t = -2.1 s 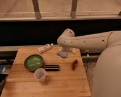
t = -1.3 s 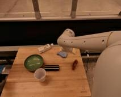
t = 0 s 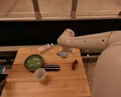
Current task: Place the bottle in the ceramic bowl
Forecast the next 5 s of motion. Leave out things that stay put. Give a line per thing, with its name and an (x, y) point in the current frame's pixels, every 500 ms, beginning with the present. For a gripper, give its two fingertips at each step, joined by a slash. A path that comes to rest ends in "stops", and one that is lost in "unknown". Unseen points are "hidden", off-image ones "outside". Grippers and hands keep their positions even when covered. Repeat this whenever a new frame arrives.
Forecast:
robot's right gripper: (61, 52)/(74, 53) (59, 49)/(72, 50) (52, 47)/(65, 46) (48, 47)/(60, 45) (45, 47)/(56, 45) (41, 46)/(53, 44) (40, 46)/(52, 44) (42, 46)/(53, 44) (41, 46)/(52, 45) (40, 48)/(51, 47) (38, 49)/(49, 48)

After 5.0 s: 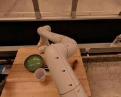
small white plastic bottle: (45, 48) (45, 48) (45, 48) (45, 48) (45, 48) (45, 48) (45, 49) (45, 49) (48, 48) (49, 47) (48, 46)
robot's right gripper: (38, 49)/(49, 48) (38, 49)/(48, 48) (37, 49)/(48, 48) (38, 49)/(49, 49) (38, 48)/(49, 49) (38, 48)/(48, 49) (41, 50)/(48, 50) (44, 50)/(47, 50) (48, 49)/(49, 49) (50, 47)/(50, 47) (47, 46)/(48, 46)

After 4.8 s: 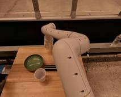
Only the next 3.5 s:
small white plastic bottle: (49, 46) (47, 46) (45, 47) (40, 52) (37, 55) (36, 58) (35, 59) (35, 61)
robot's right gripper: (49, 46)/(49, 46) (48, 46)/(48, 46) (45, 50)/(46, 49) (41, 54)/(42, 53) (36, 58)/(37, 58) (35, 61)/(36, 60) (32, 63)/(40, 58) (30, 64)/(41, 57)

